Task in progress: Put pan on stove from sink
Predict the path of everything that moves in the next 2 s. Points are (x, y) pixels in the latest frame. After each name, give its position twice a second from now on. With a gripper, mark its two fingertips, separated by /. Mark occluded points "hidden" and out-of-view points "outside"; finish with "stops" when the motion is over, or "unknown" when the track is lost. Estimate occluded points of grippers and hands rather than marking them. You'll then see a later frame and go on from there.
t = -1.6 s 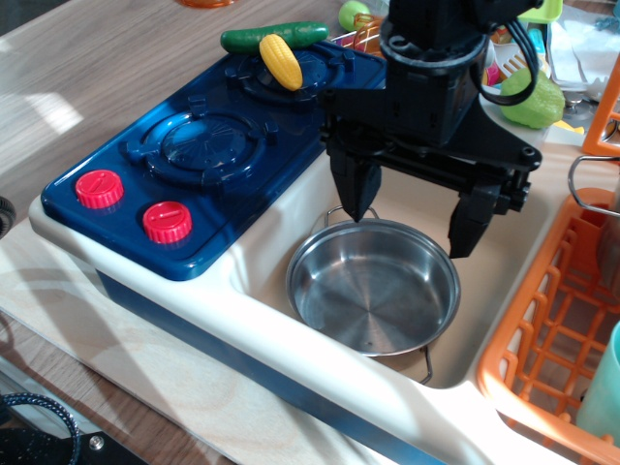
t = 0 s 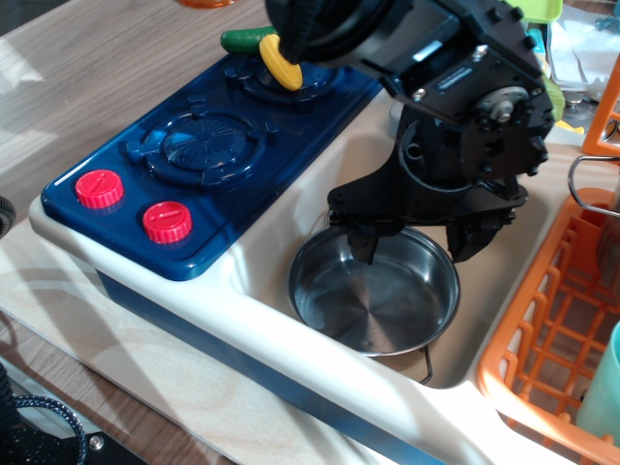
steel pan: (373, 290) (372, 288) (365, 274) (351, 239) (337, 204)
black robot gripper: (364, 263)/(457, 262) (365, 272)/(458, 268) (373, 267)/(454, 263) (393, 240)/(444, 238) (413, 212)/(433, 214)

